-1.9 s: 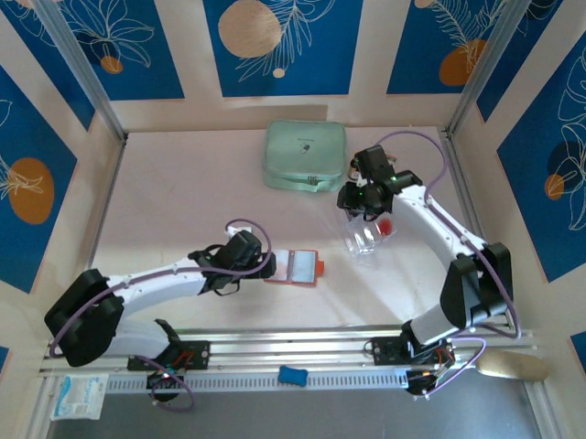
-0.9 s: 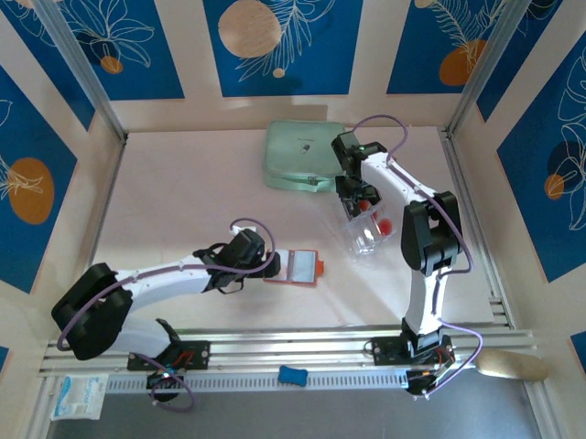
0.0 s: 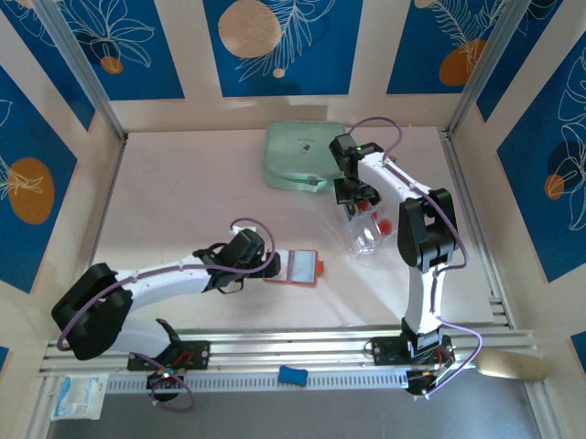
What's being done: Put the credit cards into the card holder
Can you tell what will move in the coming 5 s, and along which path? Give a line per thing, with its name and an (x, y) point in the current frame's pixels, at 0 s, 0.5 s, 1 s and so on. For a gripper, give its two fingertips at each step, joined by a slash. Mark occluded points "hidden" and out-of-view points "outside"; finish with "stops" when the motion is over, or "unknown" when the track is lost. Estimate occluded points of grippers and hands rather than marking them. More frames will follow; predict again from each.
black credit card: (351, 209) (349, 201) (322, 213) (313, 227) (304, 240) (295, 253) (294, 253) (294, 254) (293, 256) (292, 262) (292, 265)
robot's right gripper: (354, 201)/(355, 201) (351, 194)/(352, 194) (329, 211)/(329, 211) (305, 251)/(306, 251) (305, 253)/(305, 254) (302, 253)/(302, 253) (302, 254)/(302, 254) (301, 252)/(301, 252) (300, 254)/(300, 254) (300, 261)/(300, 261) (300, 264)/(301, 264)

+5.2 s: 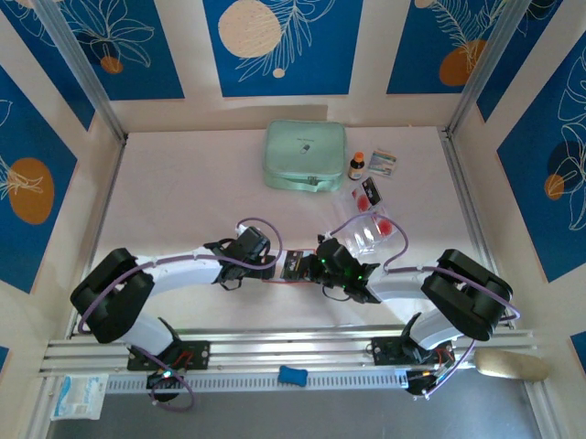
black credit card: (292, 265) (290, 265) (286, 265) (284, 265) (279, 265) (277, 266) (275, 266) (273, 266) stops
robot's left gripper: (235, 261)/(266, 265) (235, 261)/(266, 265) (235, 261)/(266, 265) (235, 261)/(266, 265) (234, 261)/(265, 264) (226, 256)/(258, 257) (225, 262)/(256, 264) (225, 262)/(256, 264) (225, 262)/(256, 264) (225, 261)/(256, 263) (221, 250)/(252, 249)
robot's right gripper: (301, 265)/(301, 265) (299, 265)/(299, 265) (297, 265)/(298, 265) (296, 265)/(296, 265) (290, 262)/(298, 264) (293, 257)/(294, 257) (280, 261)/(281, 261) (284, 256)/(285, 256) (289, 263)/(290, 263) (285, 264)/(285, 264) (289, 257)/(289, 257)

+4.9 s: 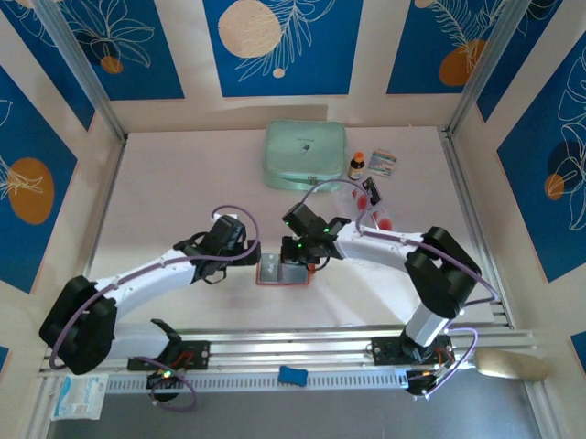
robot's left gripper: (221, 250)/(252, 249) (226, 250)/(257, 249) (234, 256)/(264, 252) (239, 257)/(267, 251) (246, 259)/(273, 252) (248, 258)/(276, 252) (256, 259)/(283, 253) (258, 262)/(285, 256) (261, 256)/(288, 250) (273, 242)/(294, 235) (266, 245)/(289, 238)
robot's right gripper: (287, 258)/(287, 258) (302, 260)/(303, 260) (297, 265)/(298, 265) (298, 265)/(298, 265) (304, 266)/(304, 266) (303, 266)/(304, 266) (303, 266)/(304, 266) (304, 266)/(304, 266) (304, 266)/(304, 266) (305, 266)/(306, 266) (317, 260)/(317, 260)

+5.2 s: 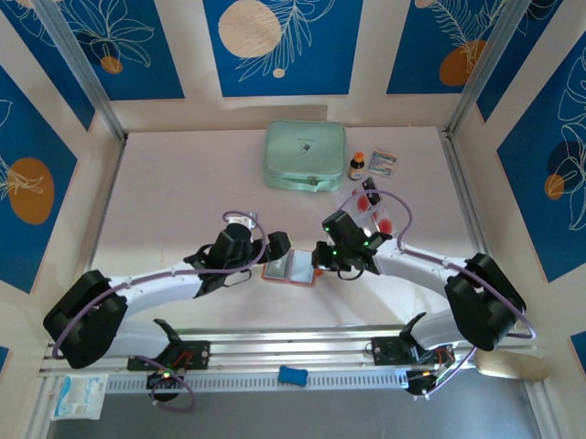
black credit card: (277, 264) (277, 264) (277, 264) (278, 264) (281, 263) (286, 262) (291, 262) (296, 262) (301, 269) stops
robot's left gripper: (262, 247)/(286, 239) (259, 250)/(284, 244) (263, 254)/(289, 248) (268, 256)/(294, 252) (274, 248)/(299, 245) (285, 245)/(307, 240) (288, 245)/(310, 239) (301, 257)/(323, 253) (308, 236)/(333, 236) (255, 239)/(282, 232) (276, 246)/(300, 239)
robot's right gripper: (316, 260)/(317, 260) (314, 267)/(314, 267) (313, 268)/(314, 269) (313, 268)/(314, 268) (313, 268)/(314, 269) (313, 268)/(314, 268) (319, 254)/(319, 254) (349, 261)/(349, 262) (348, 261)/(349, 261) (344, 265)/(345, 265) (342, 266)/(343, 266)

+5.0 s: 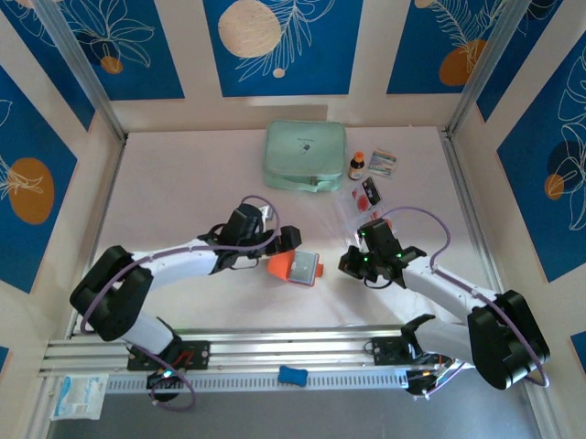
black credit card: (303, 268) (303, 269) hidden hidden hidden (289, 269) (290, 268) (291, 267) (296, 261) stops
robot's left gripper: (276, 246)/(299, 239) (306, 254)/(329, 250) (310, 265)/(332, 263) (288, 268)/(313, 263) (290, 264)/(314, 255) (294, 255)/(319, 247) (288, 244)/(313, 236) (276, 237)/(300, 229) (269, 240)/(294, 232) (236, 236)/(264, 226) (234, 247)/(265, 244)
robot's right gripper: (342, 266)/(343, 266) (342, 266)/(342, 266) (341, 266)/(342, 266) (334, 266)/(335, 266) (327, 266)/(327, 266) (325, 266)/(326, 266) (308, 263)/(316, 265) (311, 266)/(311, 266) (314, 254)/(320, 255) (300, 254)/(302, 254) (296, 257)/(297, 257)

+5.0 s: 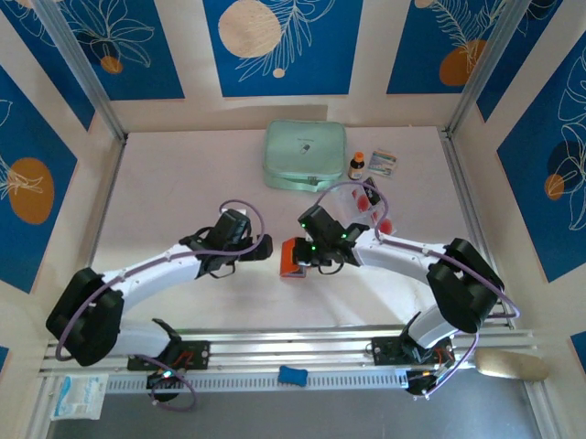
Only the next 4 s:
robot's left gripper: (235, 247)/(265, 244) (248, 247)/(278, 249) (258, 250)/(287, 255) (259, 254)/(288, 262) stops
robot's right gripper: (297, 258)/(297, 258) (306, 270)/(306, 270) (306, 271)/(307, 271) (311, 265)/(312, 265) (315, 255)/(320, 256) (313, 255)/(316, 255) (311, 254)/(311, 254) (305, 254)/(306, 254) (303, 257)/(304, 257)

